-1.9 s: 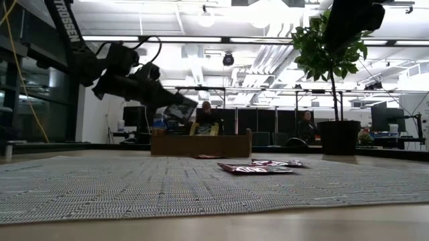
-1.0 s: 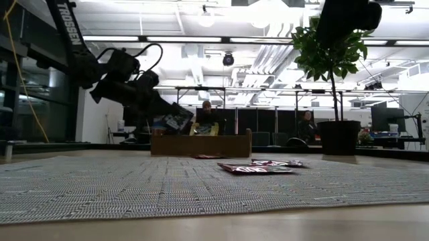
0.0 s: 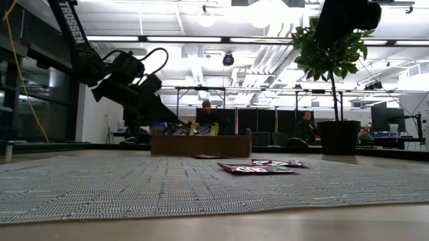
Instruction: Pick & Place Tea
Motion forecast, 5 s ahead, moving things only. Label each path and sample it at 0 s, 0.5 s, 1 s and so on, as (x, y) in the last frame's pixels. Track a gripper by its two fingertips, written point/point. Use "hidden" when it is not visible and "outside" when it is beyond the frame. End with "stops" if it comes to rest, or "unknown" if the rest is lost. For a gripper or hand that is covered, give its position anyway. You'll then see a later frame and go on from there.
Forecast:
red tea packet: (256, 169) (256, 169) (256, 169) (256, 169) (256, 169) (256, 169) (257, 169) (264, 179) (265, 183) (269, 183) (273, 183)
red tea packet: (278, 163) (278, 163) (278, 163) (278, 163) (278, 163) (278, 163) (279, 163) (296, 169) (301, 171) stops
grey woven placemat: (211, 181) (211, 181) (211, 181) (211, 181) (211, 181) (211, 181) (212, 181) (213, 194) (213, 197) stops
robot's left gripper: (177, 120)/(177, 118) (184, 103)/(185, 98) (180, 89)/(178, 83) (174, 116)/(171, 113) (186, 136)/(186, 136) (207, 144)/(207, 144) (209, 158)/(209, 158) (203, 177)/(203, 177) (199, 178)/(199, 178) (196, 179)/(196, 179) (196, 179)/(196, 179)
robot's right gripper: (317, 39)/(321, 48) (305, 35)/(311, 44) (268, 93)/(268, 94) (239, 130)/(239, 130) (243, 131)/(243, 131) (242, 79)/(242, 79) (248, 59)/(248, 59) (250, 77)/(254, 80) (246, 127)/(259, 131) (237, 137)/(253, 146) (237, 152)/(254, 163)

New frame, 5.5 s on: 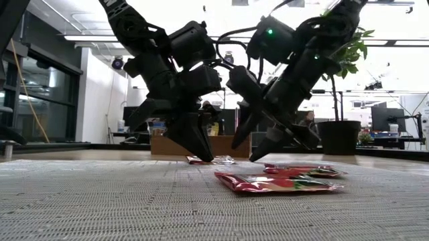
red tea packet: (211, 160) (211, 160) (211, 160) (211, 160) (210, 160) (207, 160) (191, 159) (188, 159) (203, 160) (210, 160) (211, 160)
red tea packet: (278, 183) (278, 183) (278, 183) (277, 183) (277, 183) (273, 183) (256, 183) (252, 183) (268, 185) (275, 186) (277, 186)
red tea packet: (304, 171) (304, 171) (304, 171) (304, 171) (304, 171) (301, 171) (285, 170) (282, 170) (297, 172) (304, 172) (305, 172)
grey woven placemat: (214, 198) (214, 198) (214, 198) (214, 198) (214, 198) (213, 198) (206, 198) (204, 198) (210, 199) (214, 199) (214, 199)
robot's left gripper: (195, 179)/(195, 179) (195, 179)/(195, 179) (191, 181)/(191, 181) (190, 182)/(190, 182) (189, 183)/(189, 183) (189, 183)/(189, 183) (175, 173)/(175, 173) (182, 165)/(182, 165) (197, 168)/(197, 168) (203, 169)/(203, 169) (204, 168)/(204, 168)
robot's right gripper: (233, 151)/(250, 162) (228, 147)/(243, 158) (221, 149)/(235, 161) (216, 147)/(228, 162) (219, 152)/(227, 162) (221, 156)/(222, 156) (218, 142)/(218, 142) (220, 137)/(220, 137) (229, 143)/(229, 144) (226, 138)/(235, 151) (224, 143)/(233, 157)

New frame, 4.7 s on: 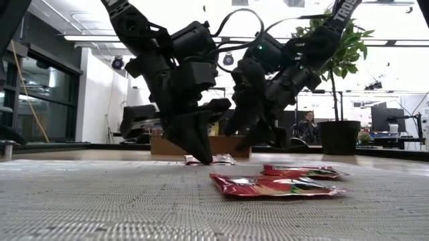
red tea packet: (210, 160) (212, 160) (213, 160) (215, 160) (215, 158) (216, 158) (216, 159) (219, 157) (220, 152) (218, 144) (217, 135)
red tea packet: (276, 186) (277, 186) (279, 186) (280, 185) (282, 180) (283, 178) (284, 178) (287, 176) (283, 172) (274, 168) (273, 165)
red tea packet: (304, 172) (305, 172) (306, 172) (306, 171) (306, 163) (306, 160) (306, 159) (308, 158) (305, 155) (299, 151) (300, 150)
grey woven placemat: (214, 199) (214, 199) (215, 199) (215, 199) (215, 198) (216, 196) (217, 194) (218, 194) (217, 192) (216, 189) (216, 184)
robot's left gripper: (205, 168)/(205, 168) (201, 175)/(201, 175) (202, 179)/(202, 179) (207, 177)/(207, 177) (207, 176)/(207, 176) (207, 176)/(207, 176) (201, 153)/(194, 155) (205, 91)/(195, 92) (197, 92)/(188, 91) (178, 100)/(168, 98) (149, 141)/(139, 142)
robot's right gripper: (224, 135)/(232, 149) (223, 143)/(231, 157) (219, 142)/(226, 158) (233, 156)/(240, 170) (227, 157)/(233, 169) (226, 170)/(228, 172) (231, 175)/(232, 175) (227, 166)/(227, 166) (225, 147)/(225, 147) (223, 134)/(223, 134) (223, 134)/(223, 134)

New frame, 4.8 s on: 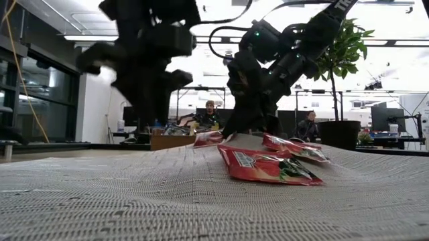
red tea packet: (217, 139) (217, 129) (217, 120) (221, 116) (226, 116) (232, 116) (240, 86) (245, 75) (242, 93) (237, 118) (237, 124)
red tea packet: (269, 166) (279, 164) (289, 161) (297, 164) (305, 170) (312, 177) (314, 178) (337, 181) (343, 182) stops
red tea packet: (296, 149) (307, 151) (319, 153) (326, 157) (330, 163) (334, 169) (334, 170) (349, 172) (353, 172) stops
grey woven placemat: (214, 187) (217, 179) (220, 171) (221, 173) (220, 182) (220, 190) (220, 192) (224, 195) stops
robot's left gripper: (164, 124)/(154, 124) (126, 164)/(117, 165) (110, 175)/(100, 176) (111, 177)/(101, 179) (107, 178)/(96, 179) (106, 178)/(95, 179) (110, 174)/(99, 175) (158, 120)/(150, 120) (164, 62)/(161, 60) (156, 59)/(154, 55) (156, 60)/(153, 56)
robot's right gripper: (223, 134)/(223, 134) (223, 133)/(223, 133) (223, 120)/(223, 120) (233, 117)/(233, 117) (232, 115)/(232, 115) (235, 114)/(235, 114) (245, 82)/(245, 82) (249, 66)/(249, 66) (247, 83)/(247, 83) (239, 112)/(239, 112) (243, 117)/(243, 117)

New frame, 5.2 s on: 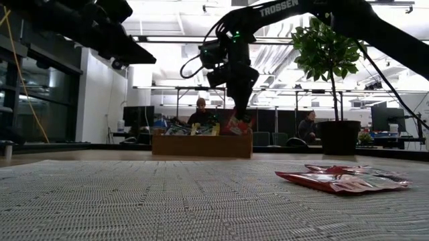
red tea packet: (238, 125) (239, 125) (240, 126) (242, 129) (243, 131) (241, 134) stops
robot's left gripper: (156, 60)/(153, 57) (156, 60)/(153, 57) (156, 60)/(153, 57) (156, 60)/(153, 57) (156, 60)/(153, 57) (155, 59)/(152, 56) (152, 65)/(149, 62) (159, 68)/(155, 64) (173, 66)/(167, 58) (241, 94)/(240, 89) (323, 112)/(328, 110)
robot's right gripper: (244, 117)/(244, 117) (243, 117)/(243, 117) (251, 125)/(251, 125) (250, 126)/(250, 126) (245, 123)/(245, 123) (245, 123)/(244, 123) (248, 78)/(249, 81) (278, 30)/(279, 36) (307, 56)/(307, 67) (343, 92)/(338, 106) (366, 129)/(355, 143)

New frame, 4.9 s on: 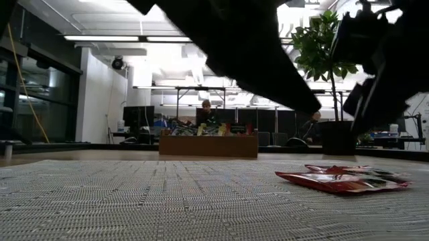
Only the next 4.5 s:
red tea packet: (343, 182) (343, 182) (336, 180) (329, 179) (325, 178) (323, 178) (324, 178) (324, 176) (324, 173) (323, 171)
red tea packet: (353, 172) (353, 172) (354, 171) (356, 170) (358, 169) (363, 169) (370, 171) stops
robot's left gripper: (315, 110)/(319, 107) (312, 142)/(316, 143) (313, 168)/(318, 173) (304, 178)/(308, 185) (300, 178)/(305, 185) (300, 179)/(304, 187) (298, 182)/(301, 189) (301, 180)/(305, 187) stops
robot's right gripper: (363, 117)/(352, 130) (375, 156)/(362, 167) (363, 150)/(352, 162) (356, 145)/(349, 160) (345, 165)/(347, 183) (331, 160)/(343, 179) (346, 163)/(359, 183) (331, 142)/(342, 165) (334, 158)/(339, 169) (333, 161)/(333, 161)

